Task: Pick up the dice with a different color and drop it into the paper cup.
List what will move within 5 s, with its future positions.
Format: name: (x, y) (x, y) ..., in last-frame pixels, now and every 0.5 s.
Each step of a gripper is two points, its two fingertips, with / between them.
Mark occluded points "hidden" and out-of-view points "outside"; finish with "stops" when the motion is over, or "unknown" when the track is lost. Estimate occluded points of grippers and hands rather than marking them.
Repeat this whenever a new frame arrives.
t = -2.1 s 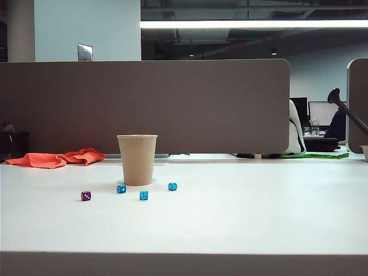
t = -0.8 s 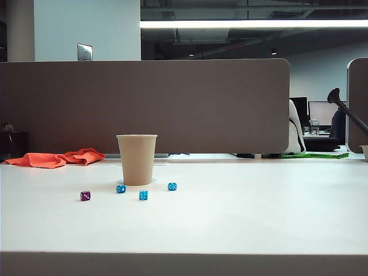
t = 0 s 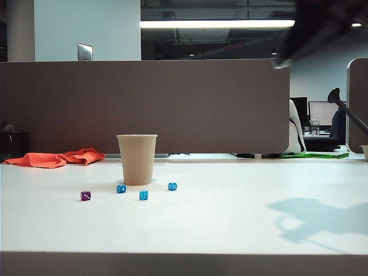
robot's left gripper: outside (12, 84)/(13, 84) (38, 105)/(38, 105) (46, 119)/(47, 119) (58, 123)/(61, 127) (66, 135)/(69, 137) (64, 156)/(68, 159) (71, 154)/(75, 158) (70, 160)/(74, 164) (66, 166)/(70, 171) (68, 178)/(71, 184)
robot's right gripper: (277, 64)/(277, 64) (242, 63)/(242, 63) (227, 62)/(227, 62) stops

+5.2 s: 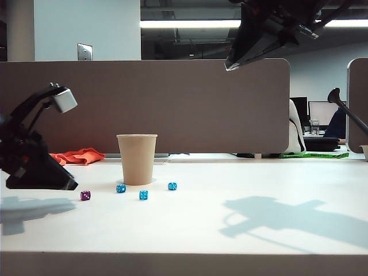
purple die: (86, 195) (86, 195) (86, 195) (86, 195) (86, 195) (86, 194) hidden hidden (99, 162) (114, 127) (126, 121)
robot's left gripper: (70, 180)/(73, 186) (77, 178)/(80, 184) (78, 186)/(82, 192) (80, 188)/(83, 194) (86, 181)/(90, 187) (85, 186)/(89, 192) (83, 192)/(87, 197) (83, 193)/(85, 196) (91, 175)/(93, 177) (111, 117)/(114, 118) (123, 124)/(125, 125)
robot's right gripper: (228, 64)/(228, 64) (228, 64)/(228, 64) (228, 64)/(228, 64) (228, 65)/(228, 65) (228, 65)/(228, 65) (228, 65)/(228, 65) (228, 65)/(228, 65) (228, 65)/(228, 65) (228, 65)/(228, 65) (229, 66)/(229, 66) (221, 42)/(221, 42)

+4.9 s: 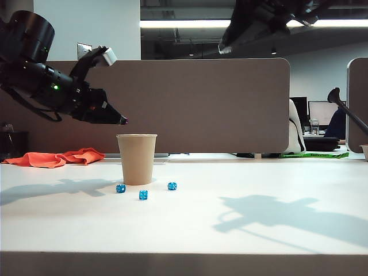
purple die: (124, 121) (132, 123) (140, 125) (140, 126) hidden hidden hidden hidden hidden hidden hidden
robot's left gripper: (121, 121)/(124, 121) (129, 118)/(132, 119) (139, 125)/(142, 125) (135, 124)/(142, 125) (134, 119)/(142, 117) (137, 112)/(139, 111) (112, 74)/(112, 74) (66, 57)/(66, 57) (3, 16)/(4, 16) outside outside
robot's right gripper: (222, 46)/(222, 46) (220, 42)/(220, 42) (222, 48)/(222, 48) (222, 48)/(222, 48) (222, 50)/(222, 50) (222, 50)/(222, 50) (263, 36)/(263, 36) (366, 18)/(366, 18) outside outside outside

